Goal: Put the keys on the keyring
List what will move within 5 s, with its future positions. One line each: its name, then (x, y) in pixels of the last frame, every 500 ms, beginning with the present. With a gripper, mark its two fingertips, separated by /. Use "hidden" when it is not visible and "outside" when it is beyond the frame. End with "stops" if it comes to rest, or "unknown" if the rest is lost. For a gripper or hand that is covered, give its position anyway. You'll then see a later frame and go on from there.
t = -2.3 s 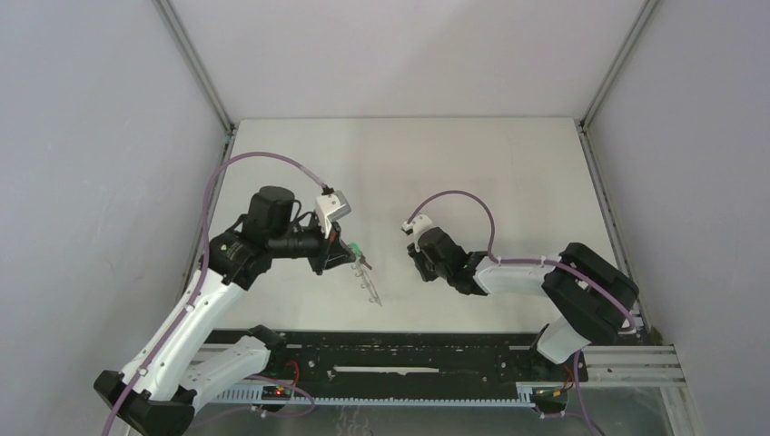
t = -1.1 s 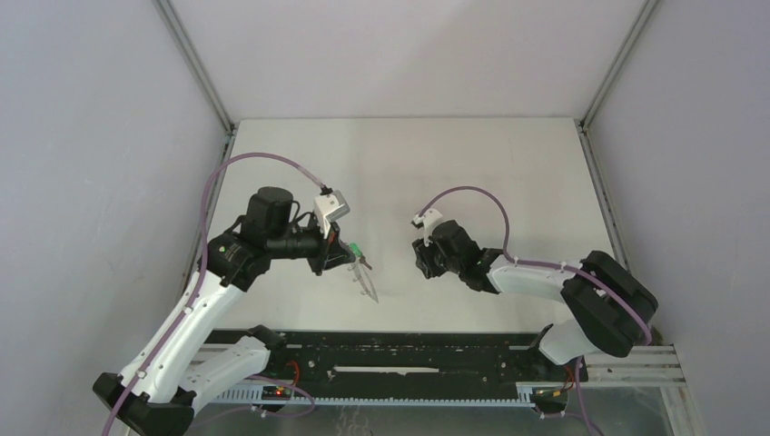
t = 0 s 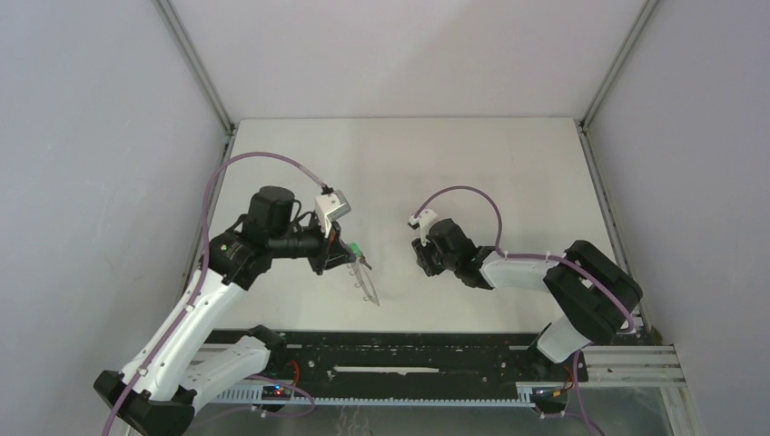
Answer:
yellow-headed key: hidden hidden (421, 269) hidden (430, 271) (430, 272) (425, 269) (407, 271) (391, 278) (377, 281) (366, 281)
robot's right gripper: (418, 262)/(425, 256) (417, 260)/(421, 257) (418, 259)/(418, 259) (409, 260)/(409, 260) (417, 261)/(427, 254) (417, 261)/(424, 255) (419, 259)/(419, 259) (410, 263)/(410, 263) (384, 284)/(384, 284) (366, 276)/(366, 276) (362, 274)/(362, 274)

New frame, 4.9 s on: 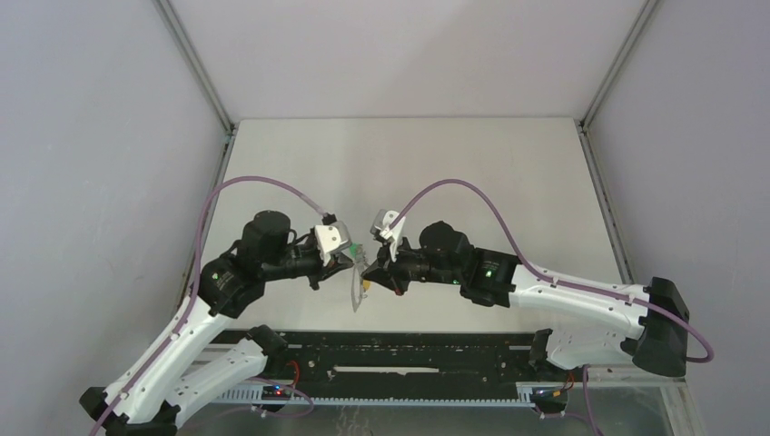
yellow-headed key: (366, 282) (365, 276) (365, 271) (364, 268) (365, 266) (366, 265) (367, 264) (368, 263) (368, 261) (368, 261) (375, 269)
robot's right gripper: (363, 276)/(363, 276) (359, 269)/(359, 269) (359, 260)/(359, 260) (360, 258)/(360, 258) (361, 256)/(361, 256) (362, 253)/(362, 253) (365, 253)/(365, 253) (366, 252)/(366, 252) (367, 250)/(367, 250) (370, 254)/(374, 245) (381, 255)/(385, 235)

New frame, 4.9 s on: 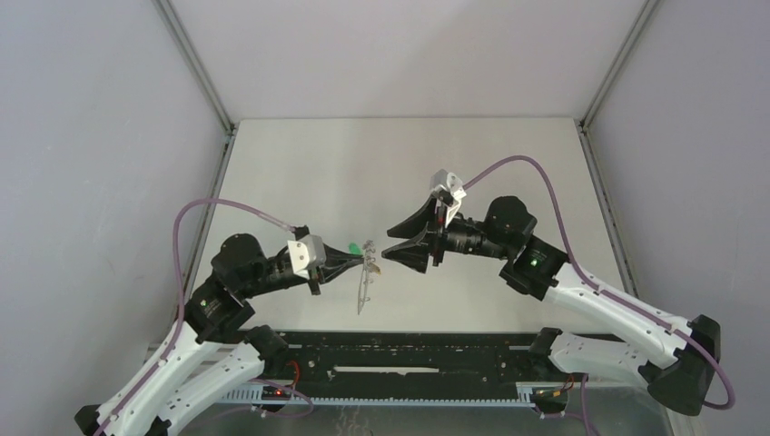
large metal keyring: (366, 277) (371, 287) (377, 287) (377, 291) (377, 295) (377, 297) (376, 297) (376, 295) (377, 291) (377, 287) (375, 284)
yellow-headed key: (374, 267) (379, 278) (381, 279) (384, 281) (387, 282) (388, 283) (385, 285) (384, 283) (386, 278) (386, 273) (382, 272)
robot's left gripper: (363, 259)/(363, 259) (369, 265)/(369, 265) (370, 266)/(370, 266) (369, 266)/(369, 266) (366, 261)/(368, 272) (368, 267)/(369, 282) (369, 273)/(370, 279) (370, 279)/(370, 279) (372, 273)/(372, 273) (373, 264)/(373, 264) (371, 261)/(371, 261)
robot's right gripper: (382, 253)/(387, 233) (381, 270)/(380, 250) (375, 271)/(374, 262) (372, 266)/(372, 266) (378, 265)/(378, 265) (374, 270)/(374, 270) (374, 276)/(374, 276) (370, 278)/(370, 278) (379, 274)/(380, 257) (384, 262)/(384, 245) (383, 259)/(383, 255)

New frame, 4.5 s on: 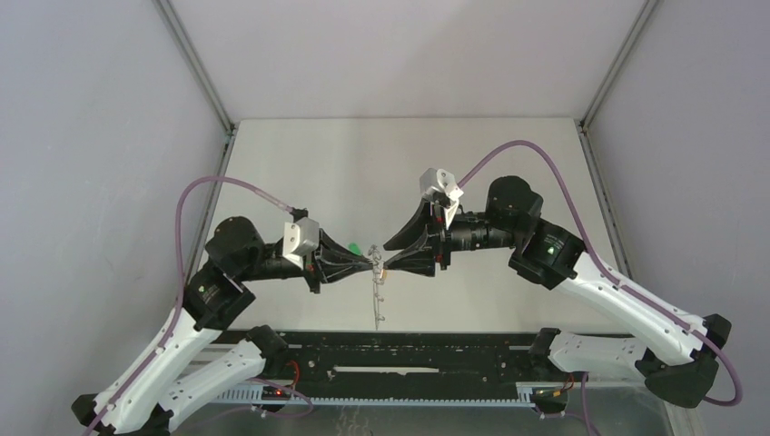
robot's left gripper: (373, 264)/(373, 264) (370, 261)/(370, 261) (369, 257)/(369, 257) (369, 256)/(369, 256) (370, 255)/(370, 255) (373, 258)/(373, 258) (373, 258)/(373, 258) (372, 259)/(372, 259) (371, 267)/(371, 281) (371, 275)/(371, 282) (370, 280)/(370, 280)
robot's right gripper: (384, 263)/(384, 246) (383, 259)/(382, 255) (380, 257)/(380, 257) (378, 258)/(378, 258) (386, 255)/(386, 244) (383, 258)/(381, 241) (374, 261)/(373, 253) (373, 257)/(373, 257) (375, 266)/(375, 266) (373, 275)/(373, 275) (367, 277)/(367, 277)

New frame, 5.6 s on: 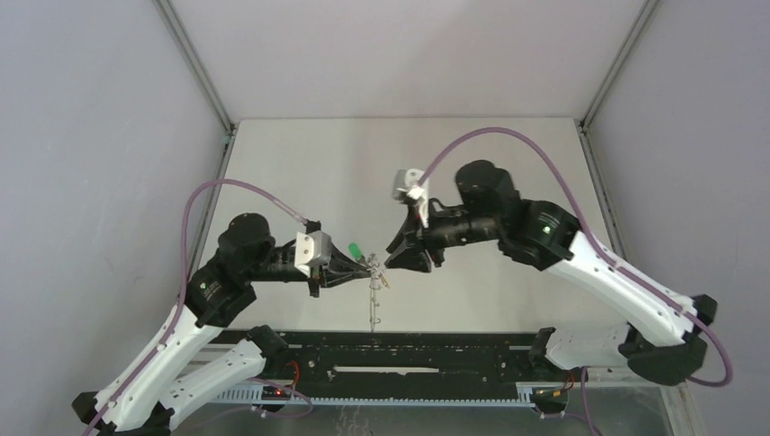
large metal keyring: (374, 293) (376, 276) (374, 278) (374, 278) (375, 277) (374, 278) (373, 278) (377, 278) (379, 279) (376, 280) (379, 285)
yellow-headed key: (384, 279) (383, 261) (383, 261) (383, 270) (381, 268) (381, 267) (380, 269) (382, 268) (383, 269) (379, 272) (384, 276)
robot's left gripper: (370, 273)/(370, 273) (372, 254)/(372, 254) (371, 255)/(371, 255) (371, 255)/(371, 255) (371, 254)/(371, 254) (371, 254)/(371, 254) (371, 255)/(371, 255) (371, 254)/(371, 254) (373, 255)/(373, 255) (373, 257)/(373, 257) (372, 252)/(373, 274)
robot's right gripper: (385, 264)/(386, 252) (382, 259)/(384, 247) (382, 243)/(382, 243) (381, 249)/(381, 243) (379, 250)/(379, 250) (378, 253)/(378, 253) (376, 256)/(376, 254) (391, 255)/(389, 237) (378, 258)/(376, 248) (372, 255)/(372, 255) (377, 259)/(377, 259)

